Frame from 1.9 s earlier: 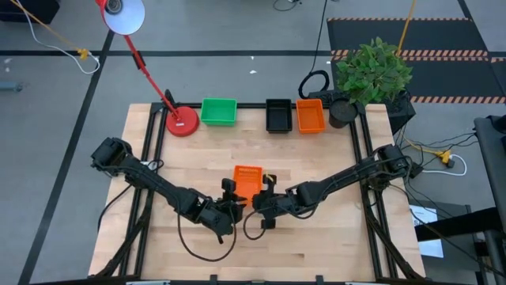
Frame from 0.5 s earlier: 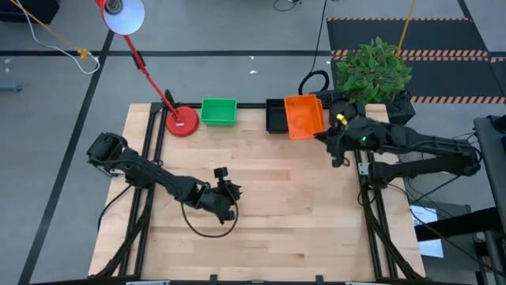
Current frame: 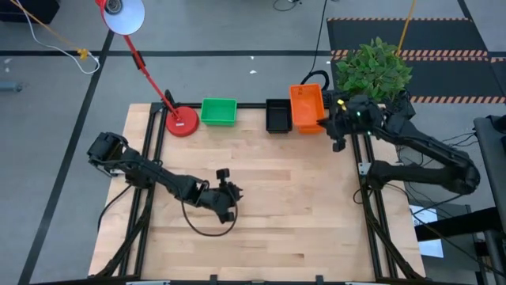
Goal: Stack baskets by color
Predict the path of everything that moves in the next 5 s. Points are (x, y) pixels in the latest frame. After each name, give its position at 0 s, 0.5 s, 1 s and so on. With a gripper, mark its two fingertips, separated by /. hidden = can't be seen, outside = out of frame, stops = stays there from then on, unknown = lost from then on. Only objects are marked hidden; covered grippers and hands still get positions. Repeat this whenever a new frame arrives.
orange basket: (307, 105) (311, 101) (308, 106) (310, 107) (311, 110) (310, 114) stops
robot's left gripper: (242, 190)/(242, 195) (242, 193)/(243, 198) (242, 196)/(242, 200) (242, 196)/(242, 201) (242, 196)/(242, 201) (242, 197)/(242, 202) (243, 197)/(243, 202) (243, 194)/(243, 200) (235, 174)/(236, 179) (229, 169)/(230, 174) (230, 169)/(230, 174)
robot's right gripper: (317, 121)/(317, 121) (318, 115)/(318, 115) (316, 119)/(316, 118) (318, 120)/(318, 120) (317, 121)/(317, 121) (318, 123)/(318, 121) (316, 126)/(317, 118) (309, 132)/(310, 126) (303, 145)/(303, 144) (299, 161)/(299, 161) (302, 172)/(302, 172)

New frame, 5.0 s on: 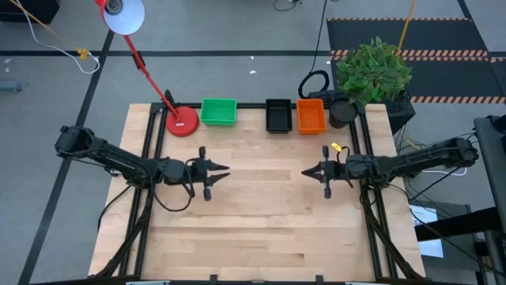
robot's left gripper: (230, 169)/(230, 174) (226, 168)/(227, 172) (220, 171)/(220, 171) (211, 170)/(211, 170) (208, 169)/(208, 169) (207, 170)/(207, 171) (200, 172)/(200, 172) stops
robot's right gripper: (302, 172)/(302, 172) (304, 174)/(304, 174) (309, 173)/(309, 173) (311, 173)/(311, 173) (316, 171)/(316, 171) stops

